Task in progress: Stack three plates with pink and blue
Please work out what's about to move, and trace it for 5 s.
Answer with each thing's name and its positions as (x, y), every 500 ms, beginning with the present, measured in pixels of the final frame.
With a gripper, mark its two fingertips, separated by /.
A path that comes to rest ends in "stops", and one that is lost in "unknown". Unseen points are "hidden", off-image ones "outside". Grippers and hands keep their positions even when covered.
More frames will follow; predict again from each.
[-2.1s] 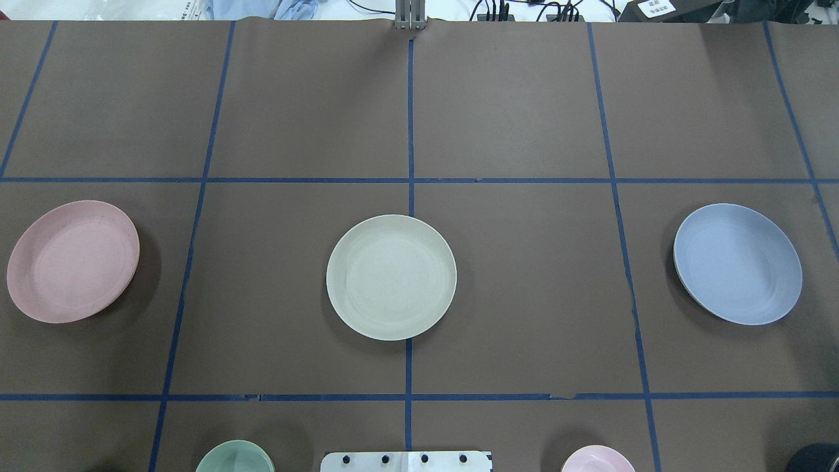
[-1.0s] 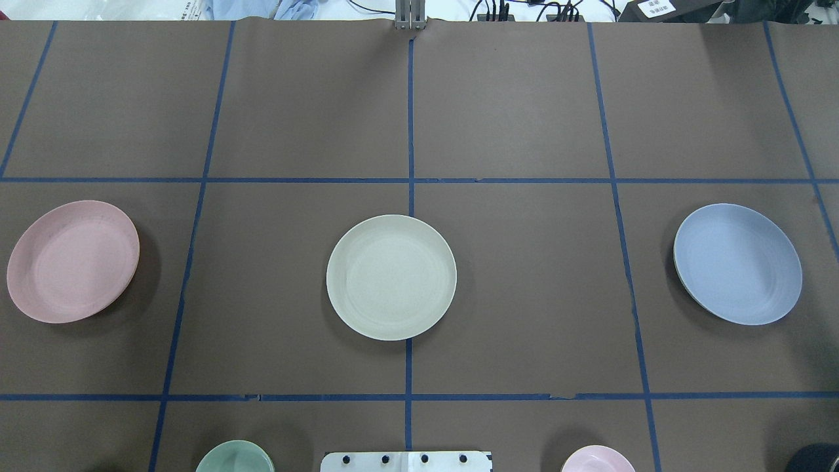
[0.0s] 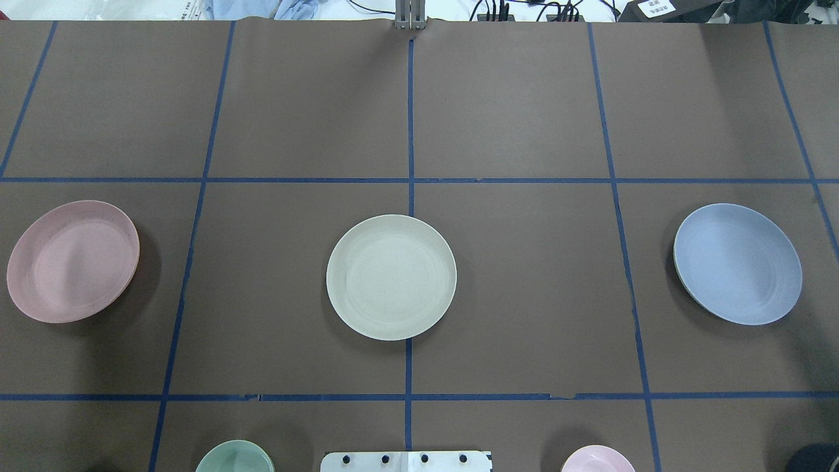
pink plate: (73, 261) (73, 261) (73, 261) (83, 263) (121, 255) (205, 238) (333, 263) (384, 276) (396, 273) stops
robot's left gripper: outside outside/(32, 237) (16, 236)/(44, 247) (32, 240)/(38, 242) (70, 233)/(72, 233) (148, 194)/(150, 195) (276, 230)/(278, 231) (332, 248)/(334, 248) (330, 246)/(339, 248) (253, 215)/(291, 234) (157, 176)/(192, 206)
robot's right gripper: outside outside outside outside outside outside outside outside outside outside (804, 228)/outside

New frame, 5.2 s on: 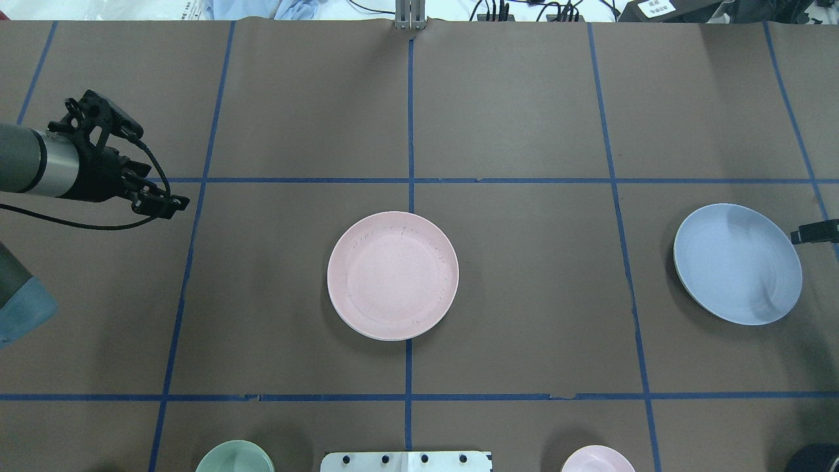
blue plate: (738, 264) (738, 264) (738, 264) (733, 260) (708, 244) (651, 187) (523, 187) (448, 218) (393, 252) (393, 261) (392, 271)
robot's left gripper: (150, 173)/(185, 204) (149, 172)/(183, 202) (149, 171)/(183, 202) (149, 171)/(184, 202) (145, 169)/(180, 200) (138, 166)/(173, 196) (134, 165)/(169, 195) (130, 165)/(165, 195) stops
robot's right gripper: (788, 236)/(835, 234) (780, 249)/(821, 247) (778, 256)/(806, 254) (780, 260)/(797, 259) (764, 239)/(766, 239) (699, 173)/(701, 173) (576, 180)/(578, 180) (482, 226)/(484, 227) (453, 254)/(455, 254) (445, 268)/(454, 268) (451, 256)/(503, 261)

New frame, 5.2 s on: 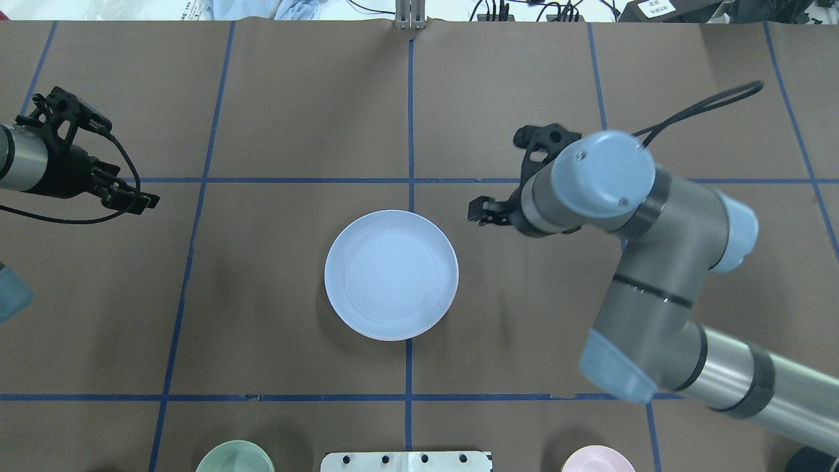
robot's left gripper: (118, 173)/(154, 201) (63, 177)/(103, 199) outside/(32, 203) outside outside outside outside outside stops
robot's right gripper: (478, 222)/(531, 229) (619, 134)/(672, 129) (783, 127)/(831, 112) outside outside outside outside outside outside outside outside

